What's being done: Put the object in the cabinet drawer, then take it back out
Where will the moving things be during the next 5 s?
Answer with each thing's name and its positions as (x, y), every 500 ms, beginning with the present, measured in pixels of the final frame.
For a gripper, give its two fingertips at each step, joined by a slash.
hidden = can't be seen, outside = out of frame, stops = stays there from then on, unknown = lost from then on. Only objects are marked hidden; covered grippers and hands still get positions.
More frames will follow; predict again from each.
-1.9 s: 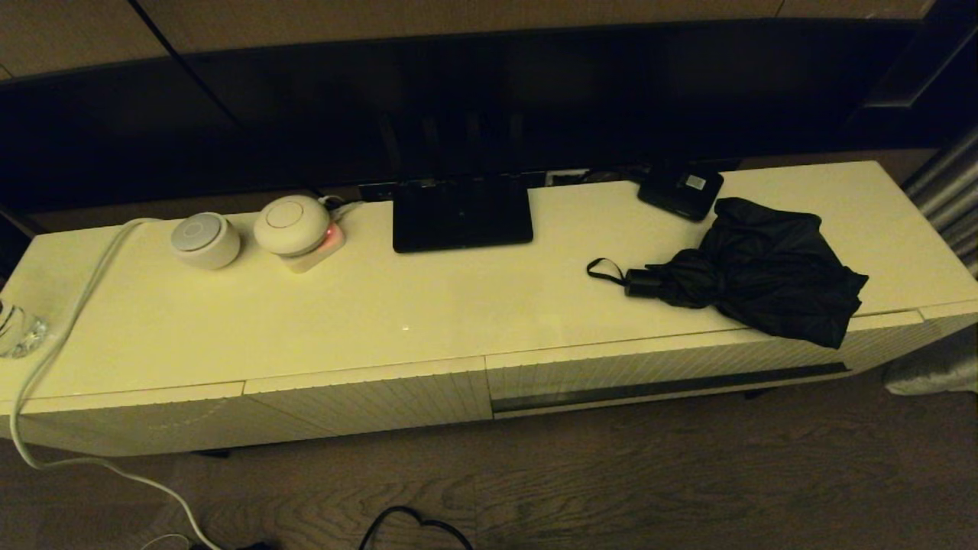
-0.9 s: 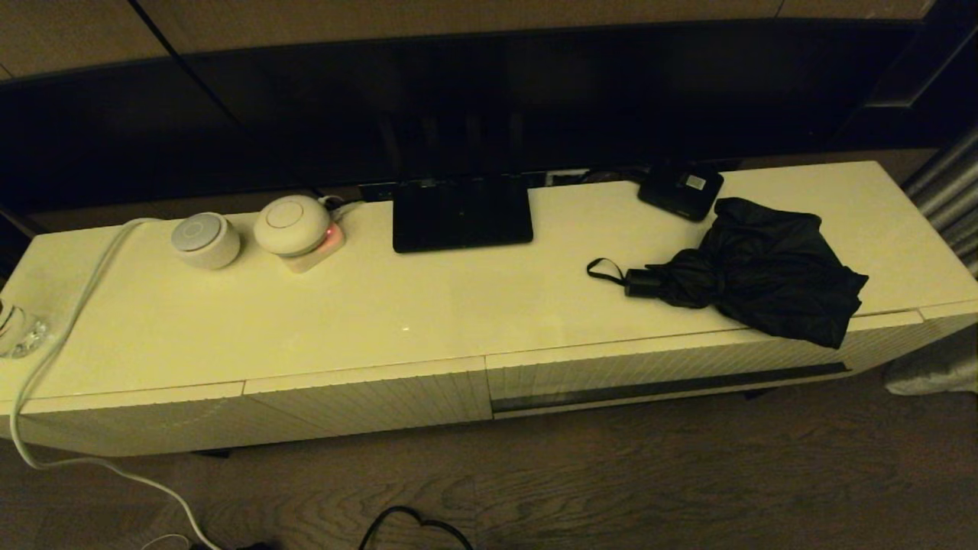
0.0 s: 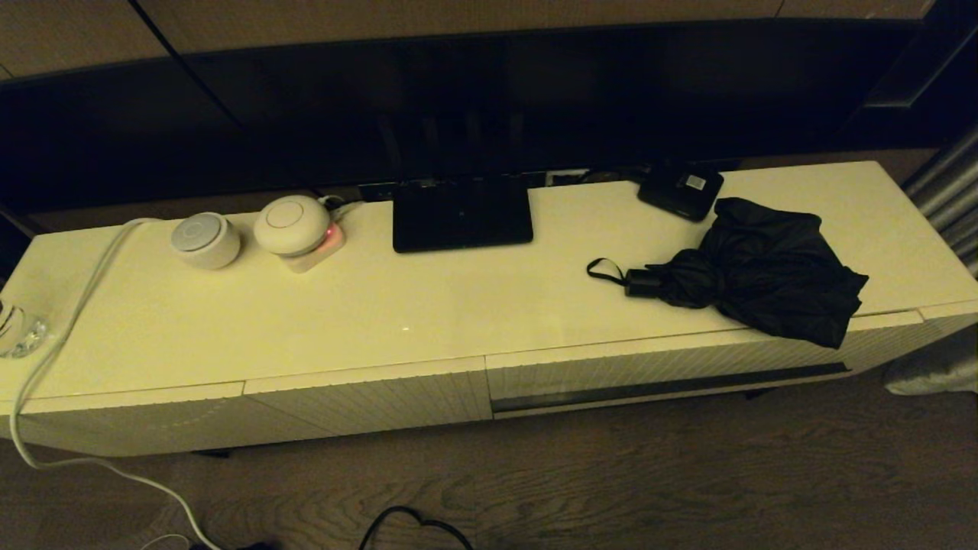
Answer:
robot's right gripper: outside outside outside outside (976, 381)/outside (828, 421)/(829, 419) (734, 473)/(734, 471) (703, 492)/(703, 490) (691, 494)/(691, 492) (686, 494)/(686, 493) (702, 516)/(700, 502)

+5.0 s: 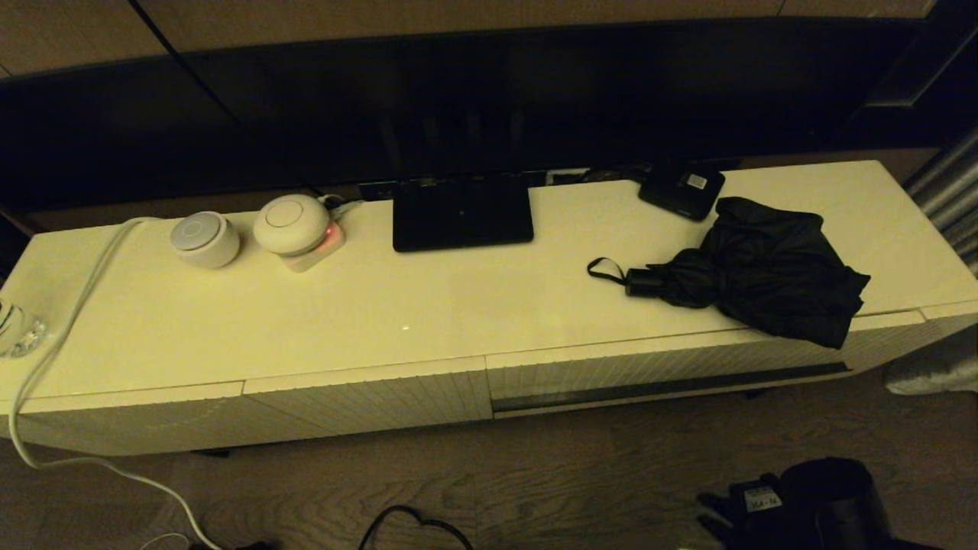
robot's right gripper: (702, 516)/(700, 502) (706, 531)/(698, 472) (685, 517)/(680, 446) (672, 496)/(667, 424) (672, 497)/(666, 423) (667, 486)/(663, 415) (659, 472)/(656, 402) (658, 472)/(656, 403) (655, 459)/(654, 392) (652, 453)/(652, 388) (655, 466)/(654, 399)

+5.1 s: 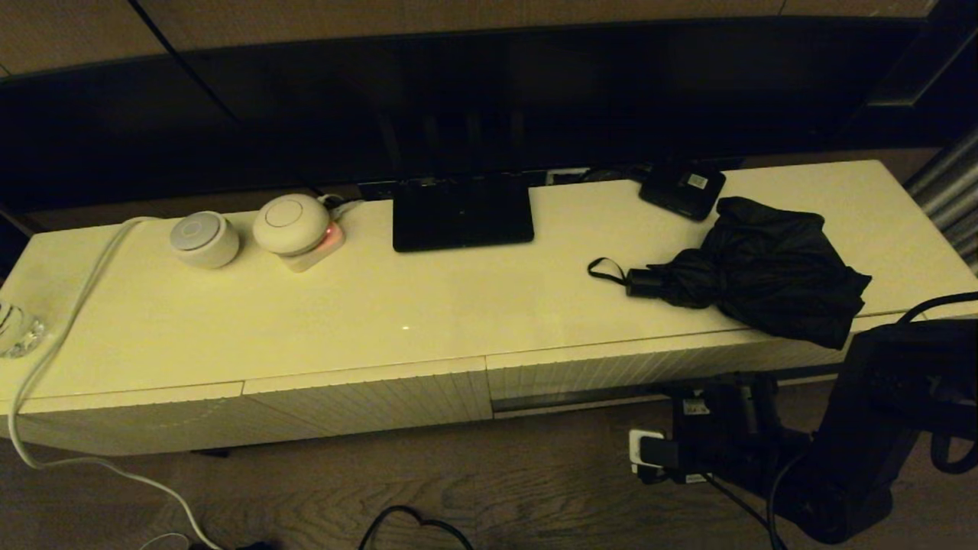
white cabinet drawer: (678, 367) (687, 382) (693, 390) (698, 397) stops
robot's right gripper: (656, 468)/(654, 401) (673, 511)/(665, 437) (697, 548)/(684, 468) (705, 540)/(696, 457) (735, 527)/(733, 480) (784, 524)/(784, 523) (813, 517)/(814, 516) (770, 426)/(771, 425) (732, 374)/(734, 374) (711, 361)/(713, 361) (710, 366)/(711, 366)

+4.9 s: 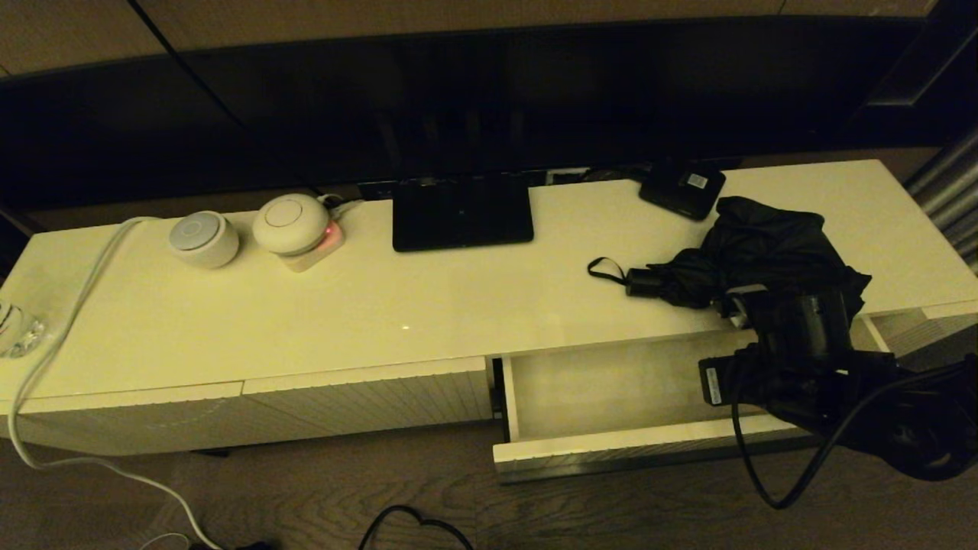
white cabinet drawer: (698, 397) (698, 397) (699, 399) (700, 401) (707, 415) (715, 428) stops
robot's right gripper: (711, 361)/(712, 361) (709, 378)/(710, 378) (718, 401)/(720, 401) (721, 432)/(723, 432) (733, 472)/(734, 472) (749, 508)/(751, 508) (754, 533)/(756, 533) (745, 483)/(747, 483) (772, 376)/(773, 375) (789, 393)/(791, 392) (729, 367)/(730, 366)

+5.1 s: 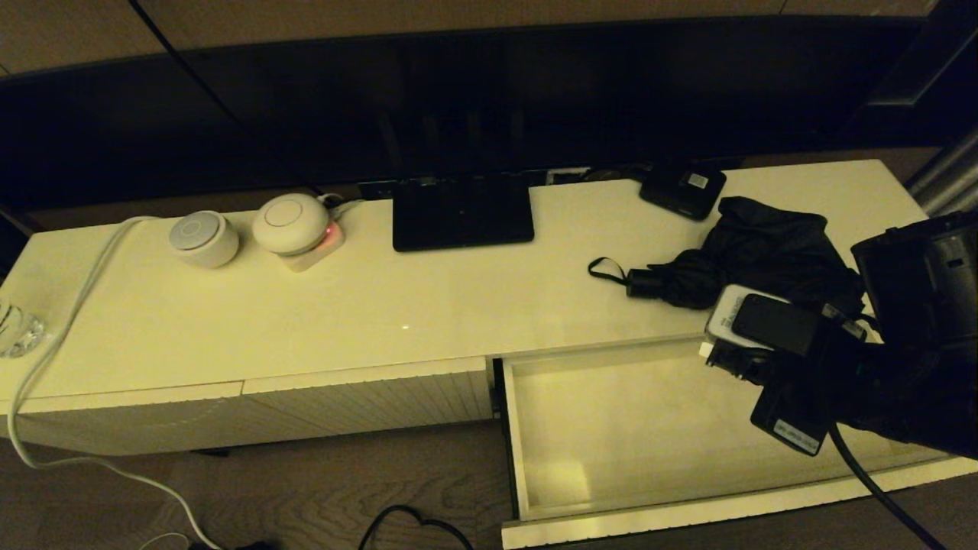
black folding umbrella: (758, 275) (758, 275) (758, 275) (758, 275) (758, 275) (758, 275) (758, 275) (758, 275) (761, 270) (780, 269) (815, 295)
robot's right gripper: (727, 366)/(728, 364) (751, 342)/(752, 340) (776, 329)/(776, 326) (766, 355)/(763, 301) (749, 355)/(742, 278) (723, 331)/(718, 252) (708, 311)/(707, 235) (702, 311)/(701, 240) (707, 295)/(706, 264) (727, 299)/(726, 269) (764, 306)/(762, 273)

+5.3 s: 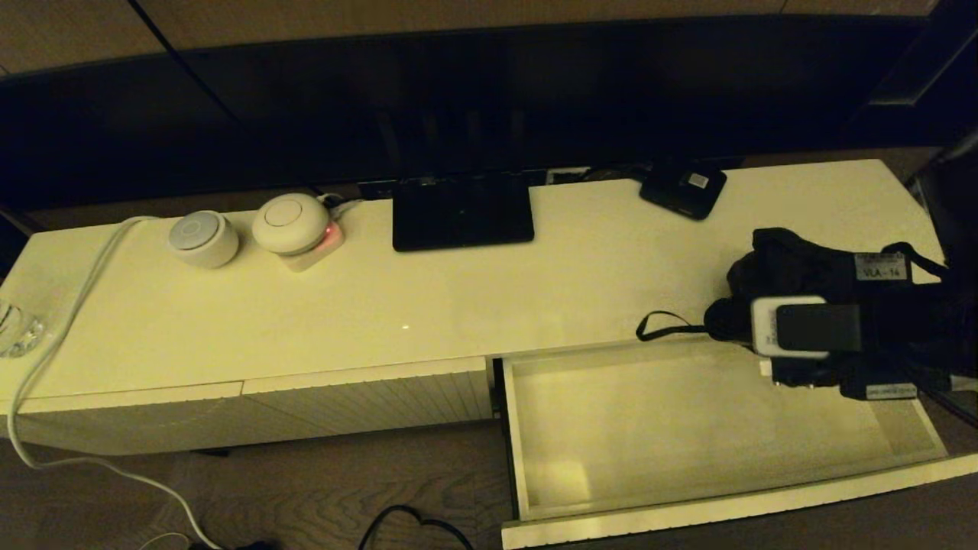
black folding umbrella: (836, 313) (753, 355) (670, 397) (614, 425) stops
robot's right gripper: (790, 343)/(789, 307) (854, 369)/(854, 367) (866, 413)/(866, 410) (876, 457)/(876, 455) (876, 494)/(876, 492) (805, 460)/(805, 457) (698, 445)/(698, 443) (652, 439)/(652, 436) (643, 449)/(631, 397) (642, 455)/(624, 385) (634, 462)/(617, 389)

